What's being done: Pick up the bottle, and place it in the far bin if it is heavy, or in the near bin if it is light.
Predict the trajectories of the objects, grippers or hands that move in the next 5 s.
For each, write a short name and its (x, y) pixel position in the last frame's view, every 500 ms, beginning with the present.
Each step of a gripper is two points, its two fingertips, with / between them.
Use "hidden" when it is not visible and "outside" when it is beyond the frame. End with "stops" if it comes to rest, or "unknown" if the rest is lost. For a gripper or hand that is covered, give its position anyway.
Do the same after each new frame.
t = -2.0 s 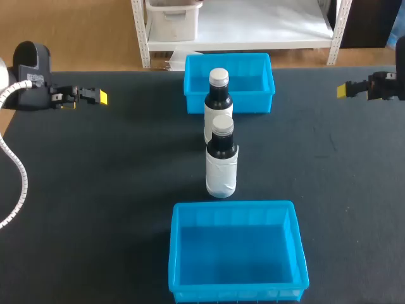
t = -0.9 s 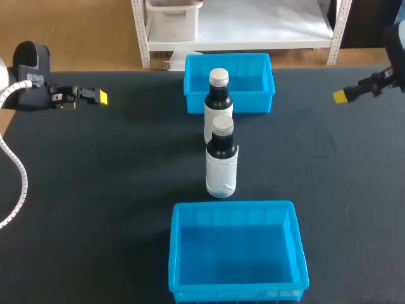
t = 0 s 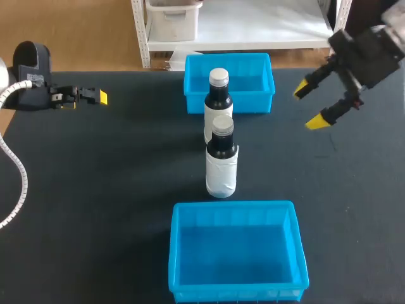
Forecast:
dark bottle with white label: (222, 158) (222, 158) (222, 158) (222, 158) (222, 158) (222, 158) (222, 158) (222, 157) (245, 149) (268, 141) (289, 130)
robot's right gripper: (308, 125)/(297, 97) (274, 135)/(266, 108) (256, 148)/(248, 119) (236, 150)/(230, 123) (221, 154)/(218, 128) (216, 155)/(214, 129) (216, 154)/(214, 128) (215, 146)/(214, 134) (227, 140)/(226, 128) (258, 129)/(259, 117) (282, 116)/(284, 104)

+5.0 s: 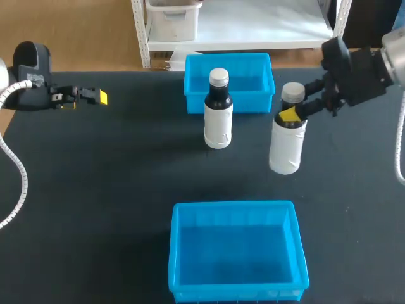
dark bottle with white label: (289, 130) (302, 120) (313, 117) (301, 118) (295, 108) (297, 80) (299, 53) (287, 34) (261, 29) (240, 34) (221, 43)
robot's right gripper: (282, 116)/(284, 104) (298, 105)/(297, 93) (309, 101)/(305, 88) (299, 107)/(291, 93) (295, 92)/(287, 78) (323, 51)/(319, 38) (321, 18)/(319, 7) (278, 14)/(278, 4) (255, 12)/(255, 1) (232, 18)/(232, 7) (212, 28)/(214, 18)

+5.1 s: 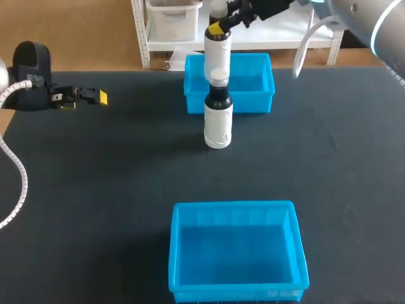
dark bottle with white label: (218, 45) (211, 59) (212, 62) stops
robot's right gripper: (210, 31)/(212, 21) (203, 45)/(207, 36) (202, 53)/(206, 43) (209, 53)/(219, 35) (256, 50)/(259, 34) (277, 58)/(274, 43) (265, 78)/(259, 63) (246, 89)/(241, 71) (229, 99)/(227, 79) (219, 103)/(218, 83) (214, 103)/(214, 84)

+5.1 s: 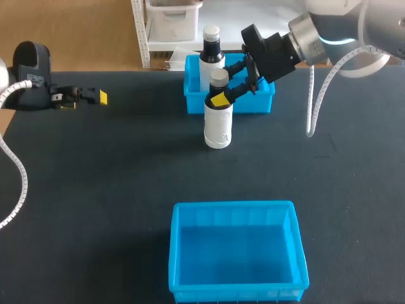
dark bottle with white label: (218, 110) (230, 107) (242, 103) (269, 93) (292, 86) (304, 87) (316, 88) (303, 109) (262, 150) (226, 190) (215, 207)
robot's right gripper: (213, 103)/(213, 84) (213, 96)/(213, 87) (230, 90)/(229, 81) (266, 79)/(266, 70) (292, 64)/(292, 55) (319, 51)/(318, 42) (324, 62)/(321, 51) (301, 92)/(295, 79) (262, 137)/(252, 122) (221, 181)/(208, 165) (209, 206)/(196, 190)

